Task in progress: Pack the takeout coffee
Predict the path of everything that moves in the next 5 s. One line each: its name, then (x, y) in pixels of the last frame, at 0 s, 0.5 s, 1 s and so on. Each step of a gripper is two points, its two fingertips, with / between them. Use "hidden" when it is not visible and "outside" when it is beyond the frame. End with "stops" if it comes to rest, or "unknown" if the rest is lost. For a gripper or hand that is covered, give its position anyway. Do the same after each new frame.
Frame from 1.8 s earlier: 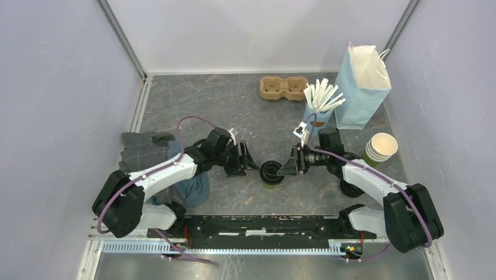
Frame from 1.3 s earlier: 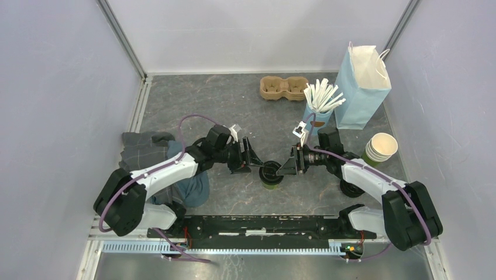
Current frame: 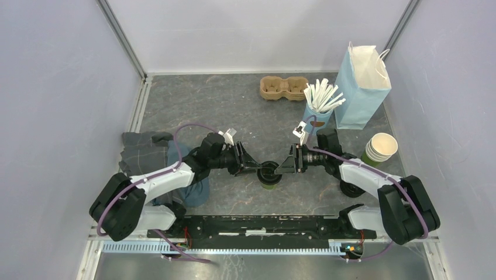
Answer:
robot's right gripper: (276, 174)/(280, 173) (274, 172)/(279, 168) (276, 165)/(287, 160) (275, 184)/(285, 183) (271, 179)/(279, 179) (273, 181)/(278, 179) (272, 182)/(276, 180) (271, 178)/(277, 175) (271, 170)/(282, 166) stops

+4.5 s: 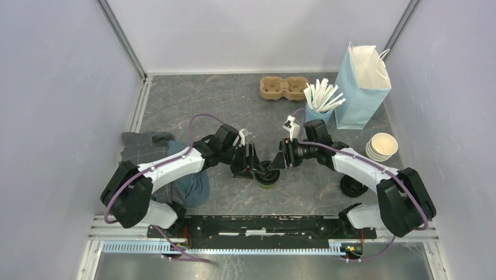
robot's left gripper: (253, 177)/(264, 173) (253, 177)/(265, 173) (258, 169)/(270, 166) (252, 169)/(268, 166) (255, 188)/(269, 186) (259, 188)/(270, 186) (263, 191)/(271, 190) (264, 188)/(272, 187) (254, 179)/(270, 177) (250, 172)/(266, 170) (249, 160)/(266, 158)

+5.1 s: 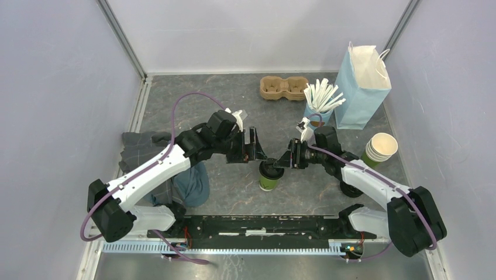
green cup with black lid: (270, 174) (267, 178) (267, 178) (267, 179) (267, 179) (267, 179) (266, 180) (265, 183) (265, 182) (266, 180) hidden
robot's left gripper: (249, 161)/(266, 159) (247, 164)/(264, 162) (243, 161)/(261, 158) (219, 148)/(239, 143) (216, 151)/(236, 147) (214, 152)/(234, 147) (212, 153)/(232, 149) (208, 152)/(228, 147) (208, 153)/(228, 148) (219, 162)/(237, 156) (244, 174)/(256, 165)
robot's right gripper: (274, 165)/(281, 165) (272, 170)/(279, 169) (269, 165)/(283, 157) (257, 183)/(271, 167) (258, 184)/(271, 167) (259, 183)/(269, 170) (258, 183)/(267, 171) (254, 183)/(266, 167) (258, 187)/(271, 169) stops

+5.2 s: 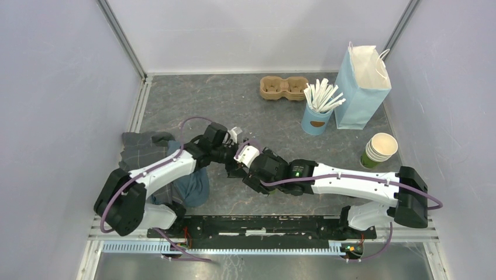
green cup with black lid: hidden (270, 180) (271, 180) (271, 180) (271, 180) (281, 173) (298, 161) (312, 158) (326, 155) stops
robot's left gripper: (249, 176)/(262, 169) (251, 182)/(265, 179) (250, 180)/(266, 176) (238, 164)/(255, 159) (224, 164)/(242, 157) (223, 163)/(241, 157) (221, 161)/(240, 155) (224, 160)/(243, 154) (229, 157)/(246, 151) (232, 155)/(249, 149) (236, 149)/(252, 145)
robot's right gripper: (260, 184)/(272, 165) (261, 184)/(275, 165) (262, 180)/(277, 163) (261, 180)/(277, 165) (263, 182)/(278, 168) (264, 182)/(278, 169) (290, 161)/(306, 154) (325, 144)/(343, 145) (327, 146)/(349, 147) (327, 140)/(351, 139) (362, 132)/(379, 135)

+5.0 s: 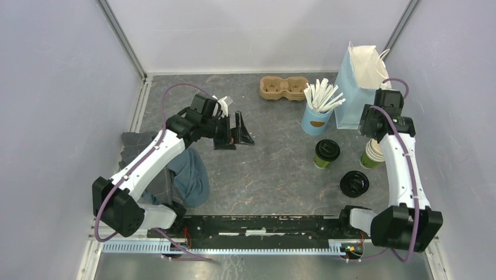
open green paper cup: (377, 151) (377, 152) (377, 152) (374, 149) (374, 150) (394, 121) (316, 144) (275, 172) (267, 183) stops
robot's left gripper: (237, 147)/(253, 143) (244, 142)/(260, 138) (245, 143)/(260, 140) (244, 144)/(260, 141) (244, 144)/(260, 141) (244, 144)/(260, 141) (228, 137)/(246, 133) (214, 141)/(233, 135) (215, 142)/(234, 136) (221, 138)/(241, 135) (230, 138)/(249, 138)
robot's right gripper: (364, 132)/(380, 136) (374, 136)/(380, 137) (374, 140)/(375, 140) (376, 139)/(376, 139) (375, 136)/(375, 136) (387, 111)/(387, 111) (305, 137)/(305, 137) (261, 183)/(261, 183) (258, 182)/(267, 170) (337, 162)/(350, 164) (343, 175)/(350, 178)

